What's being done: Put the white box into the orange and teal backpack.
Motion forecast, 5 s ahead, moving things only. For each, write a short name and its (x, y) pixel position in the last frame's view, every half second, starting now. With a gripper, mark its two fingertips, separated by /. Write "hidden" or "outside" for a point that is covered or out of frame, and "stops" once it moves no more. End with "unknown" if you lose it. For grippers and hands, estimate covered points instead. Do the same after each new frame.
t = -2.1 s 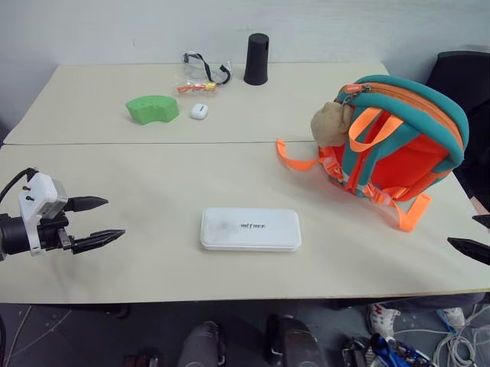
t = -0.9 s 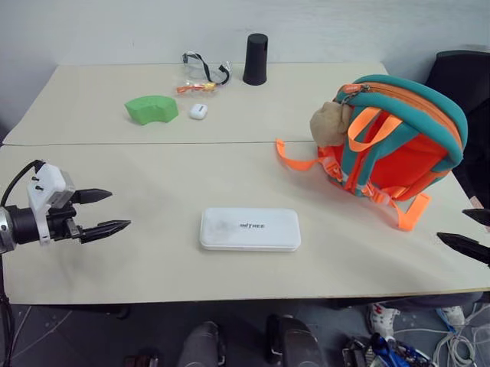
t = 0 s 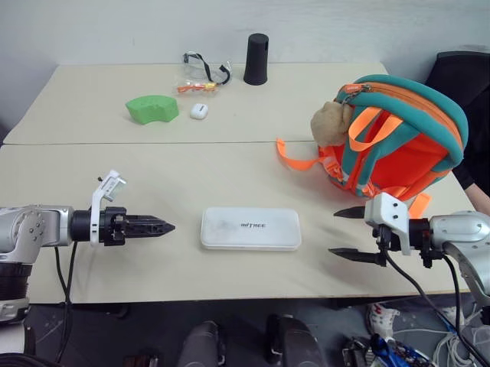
white box: (251, 229) (251, 229) (251, 229) (251, 229) (251, 229) (252, 227) (258, 219) (254, 214) (224, 201) (215, 176) (211, 164)
beige plush keychain: (332, 124) (332, 124) (332, 124) (332, 124) (332, 124) (332, 124) (332, 124) (332, 124) (332, 123) (333, 117) (330, 107)
left gripper: (170, 226)/(175, 227) (169, 211)/(179, 225) (174, 211)/(178, 217) (168, 211)/(174, 211) (185, 218)/(192, 216) (216, 222)/(223, 218) (235, 217)/(243, 211) (228, 217)/(234, 213) (195, 209)/(200, 207) (190, 189)/(194, 186) (188, 177)/(192, 174)
right gripper: (333, 215)/(328, 249) (326, 223)/(325, 231) (329, 224)/(329, 228) (331, 227)/(330, 232) (318, 232)/(318, 234) (306, 232)/(306, 234) (304, 234)/(304, 236) (319, 231)/(316, 235) (369, 195)/(356, 205) (358, 150)/(346, 152) (340, 144)/(333, 147)

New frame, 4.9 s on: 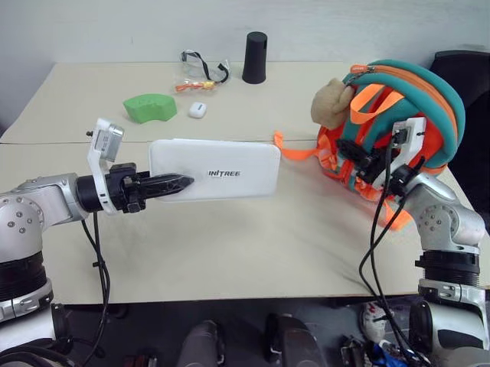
white box: (214, 170) (211, 149) (223, 139) (231, 142) (265, 159) (268, 151) hidden hidden hidden hidden hidden
orange and teal backpack: (391, 131) (385, 148) (371, 182) (366, 193) (373, 191) (367, 191) (366, 192) (360, 190) (354, 183) stops
beige plush keychain: (332, 104) (320, 132) (300, 178) (301, 203) (296, 190) (285, 183) (277, 183) (270, 178) (262, 167) (267, 163) (267, 158)
left gripper: (191, 183)/(194, 180) (186, 163)/(190, 160) (193, 155)/(198, 152) (198, 158)/(203, 154) (243, 174)/(247, 171) (256, 168)/(260, 166) (308, 184)/(311, 183) (299, 173)/(295, 189) (267, 148)/(253, 194) (271, 132)/(270, 180) (267, 135)/(269, 170)
right gripper: (343, 140)/(336, 143) (336, 172)/(329, 174) (338, 218)/(332, 222) (337, 228)/(331, 232) (334, 228)/(328, 232) (328, 239)/(322, 243) (316, 241)/(310, 244) (308, 234)/(302, 237) (301, 221)/(296, 223) (302, 229)/(297, 232) (304, 230)/(299, 232)

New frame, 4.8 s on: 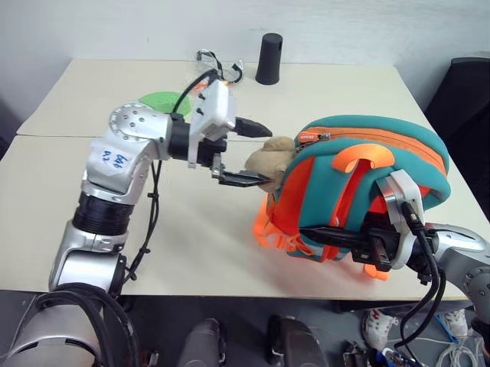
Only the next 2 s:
beige plush keychain: (270, 163) (263, 151) (238, 166) (229, 183) (234, 203)
left gripper: (273, 135)/(274, 180) (259, 135)/(261, 155) (237, 154)/(236, 171) (229, 174)/(227, 189) (235, 193)/(237, 210)
right gripper: (304, 229)/(299, 231) (305, 231)/(299, 233) (309, 221)/(303, 223) (312, 216)/(306, 218) (315, 223)/(310, 225)

